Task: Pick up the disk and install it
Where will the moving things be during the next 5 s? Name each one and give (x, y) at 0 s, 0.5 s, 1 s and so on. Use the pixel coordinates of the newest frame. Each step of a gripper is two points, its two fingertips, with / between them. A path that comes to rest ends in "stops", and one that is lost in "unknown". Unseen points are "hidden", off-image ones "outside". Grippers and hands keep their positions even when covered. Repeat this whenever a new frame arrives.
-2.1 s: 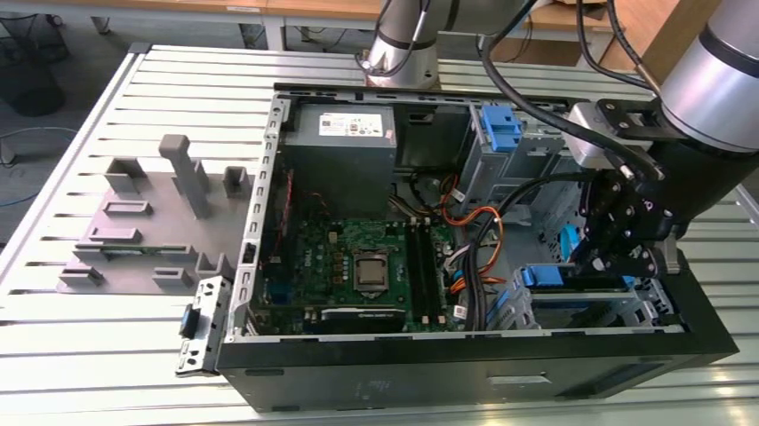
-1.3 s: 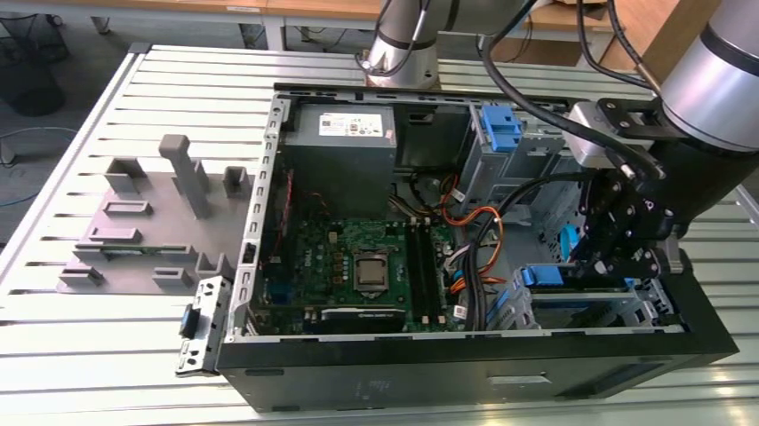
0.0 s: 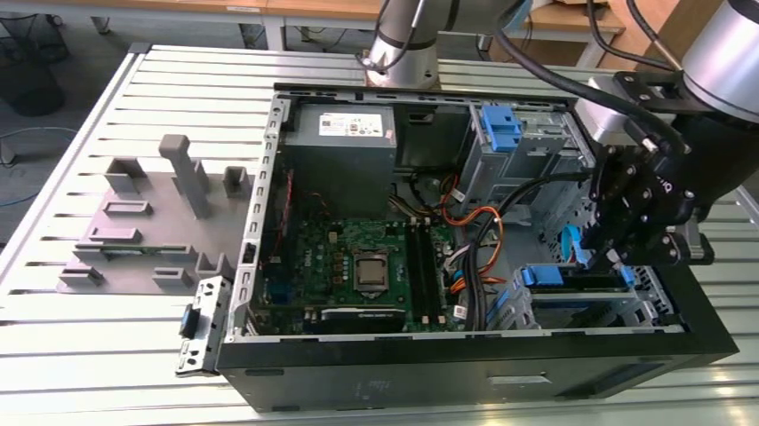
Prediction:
gripper: (598, 248)/(607, 266) (602, 243)/(611, 261) (604, 239)/(613, 258) (602, 235)/(611, 253) (602, 233)/(611, 251) (607, 232)/(616, 250) (613, 232)/(623, 250) (620, 232)/(630, 249) (627, 232)/(636, 249) (632, 232)/(642, 249) (636, 232)/(646, 250)

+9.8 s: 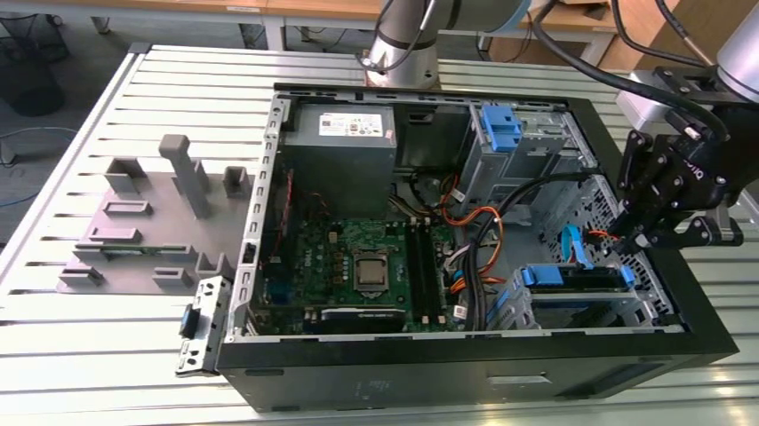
black SATA power connector with colored wires: (617, 245) (617, 245) (615, 245) (611, 245) (611, 245) (608, 245) (602, 246) (602, 249) (602, 252) (602, 255) (603, 259)
gripper: (628, 230)/(638, 247) (628, 230)/(637, 247) (628, 231)/(637, 247) (630, 235)/(635, 243) (631, 236)/(634, 242) (630, 236)/(633, 242) (624, 238)/(627, 244) (618, 240)/(621, 246) (617, 246)/(620, 251) (619, 250)/(622, 256) (621, 255)/(624, 260)

